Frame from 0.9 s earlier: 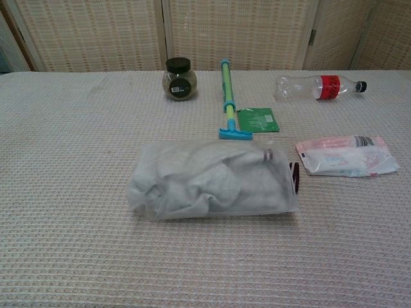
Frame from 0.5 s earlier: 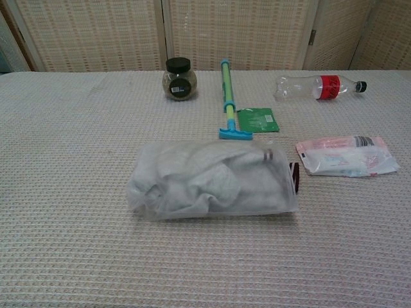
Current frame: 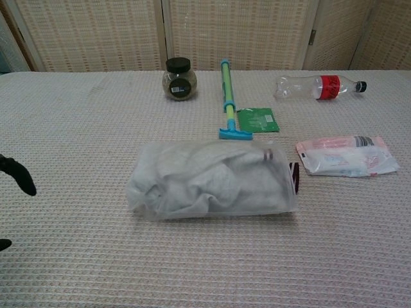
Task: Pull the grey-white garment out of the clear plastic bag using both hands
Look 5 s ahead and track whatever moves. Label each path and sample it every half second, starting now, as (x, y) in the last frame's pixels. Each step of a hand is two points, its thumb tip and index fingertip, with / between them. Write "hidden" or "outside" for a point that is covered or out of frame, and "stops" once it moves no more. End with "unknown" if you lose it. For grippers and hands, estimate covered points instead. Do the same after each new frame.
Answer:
clear plastic bag: (212, 180) (212, 180) (212, 180) (212, 180) (213, 180) (214, 180) (211, 179) (208, 177) (205, 176) (202, 175) (184, 169)
grey-white garment with dark stripes: (211, 179) (211, 179) (211, 179) (211, 179) (213, 179) (214, 178) (211, 178) (209, 176) (207, 175) (205, 173) (206, 168)
left robot hand: (10, 243)/(33, 194) (88, 214)/(110, 167) (119, 210)/(131, 176) (134, 213)/(139, 191) (136, 209)/(136, 197) (136, 208)/(136, 197) (131, 202)/(130, 192) (127, 195)/(125, 185) (124, 190)/(123, 180) (122, 187)/(120, 178) (101, 172)/(99, 164)
right robot hand: outside outside outside outside outside outside (354, 176)/(339, 148) (317, 182)/(304, 157) (290, 181)/(284, 162) (284, 181)/(272, 160) (300, 162)/(291, 151)

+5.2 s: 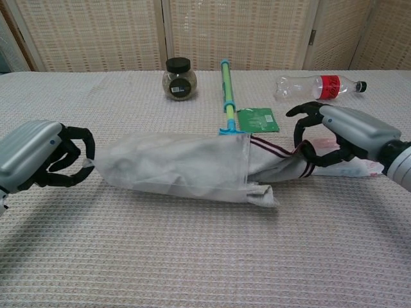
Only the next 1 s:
clear plastic bag: (177, 167) (89, 154) (76, 148)
grey-white garment with dark stripes: (207, 166) (268, 164) (295, 163)
left robot hand: (92, 166)/(91, 158) (6, 137)/(4, 129) outside
right robot hand: (306, 155)/(299, 148) (384, 117)/(374, 108) (410, 116)/(409, 107)

